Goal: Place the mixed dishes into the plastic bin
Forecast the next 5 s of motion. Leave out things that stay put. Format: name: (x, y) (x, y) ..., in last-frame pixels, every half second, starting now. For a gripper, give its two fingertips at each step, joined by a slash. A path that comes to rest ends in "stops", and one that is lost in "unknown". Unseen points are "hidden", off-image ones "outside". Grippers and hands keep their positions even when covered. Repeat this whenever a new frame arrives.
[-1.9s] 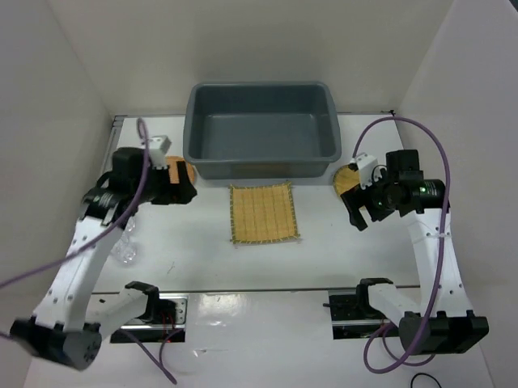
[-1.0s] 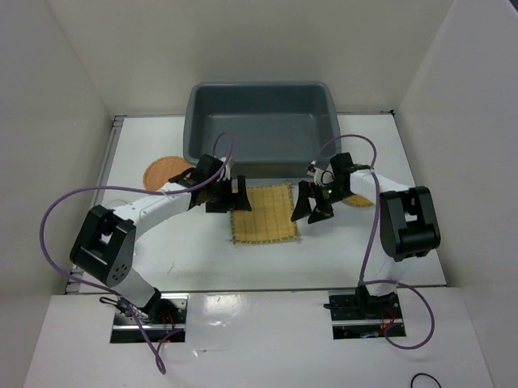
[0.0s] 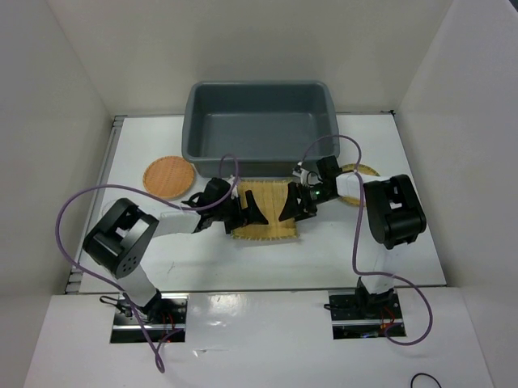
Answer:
square bamboo mat: (264, 210) (264, 212) (264, 214) (269, 215) (276, 199) (279, 188) (283, 124) (281, 123) (279, 126) (280, 130) (283, 135)
robot's left gripper: (249, 230)/(267, 223) (251, 234)/(270, 227) (249, 238)/(270, 232) (257, 236)/(276, 231) (257, 226)/(277, 223) (247, 226)/(267, 223) (208, 208)/(227, 205) (198, 227)/(218, 222) (201, 226)/(222, 219) (201, 225)/(221, 216) (200, 220)/(220, 211)
robot's right gripper: (279, 220)/(290, 221) (288, 222)/(288, 222) (288, 227)/(290, 227) (292, 227)/(294, 227) (297, 203)/(297, 203) (301, 194)/(302, 194) (304, 131)/(304, 131) (297, 129)/(297, 129) (294, 136)/(295, 136) (296, 135)/(303, 135) (296, 133)/(313, 135)

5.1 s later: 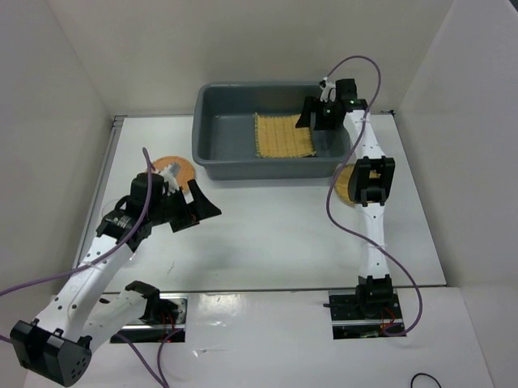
round yellow bamboo plate: (359, 185) (359, 185) (358, 185) (356, 189) (350, 199) (381, 168) (337, 101) (286, 117) (279, 125) (289, 128) (292, 133)
robot's left gripper: (199, 220)/(220, 211) (199, 218)/(220, 208) (195, 224)/(215, 214) (194, 233)/(211, 222) (195, 233)/(213, 222) (198, 235)/(216, 223) (196, 234)/(214, 224) (193, 238)/(209, 226) (192, 240)/(209, 228) (190, 238)/(209, 225) (179, 218)/(202, 207)
robot's right gripper: (298, 126)/(315, 128) (380, 119)/(401, 118) (375, 182)/(389, 186) (367, 189)/(371, 192) (367, 201)/(367, 201) (401, 167)/(402, 167) (360, 77)/(361, 77) (298, 114)/(298, 114) (297, 117)/(297, 117) (303, 123)/(308, 123) (301, 123)/(318, 124)

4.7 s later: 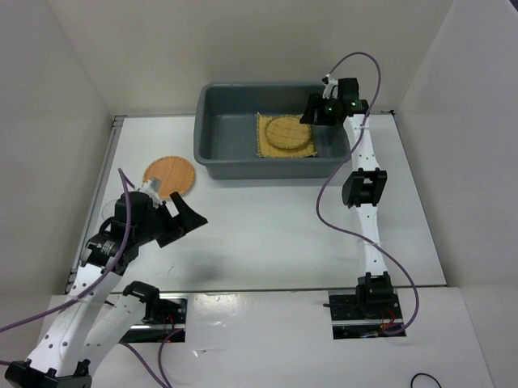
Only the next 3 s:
square bamboo mat: (286, 135) (292, 135) stops
round yellow bamboo plate: (288, 133) (295, 134) stops
grey plastic bin: (273, 129) (279, 130) stops
robot's left gripper: (185, 231)/(206, 220) (170, 206)/(193, 191) (163, 199)/(177, 177) (155, 184)/(170, 164) (126, 182)/(147, 170) (143, 187)/(158, 175) (159, 183)/(164, 175)
robot's right gripper: (300, 123)/(314, 124) (309, 116)/(327, 118) (350, 49)/(379, 41) (355, 55)/(387, 48) (354, 62)/(385, 55) (352, 67)/(382, 60) (355, 68)/(385, 61)

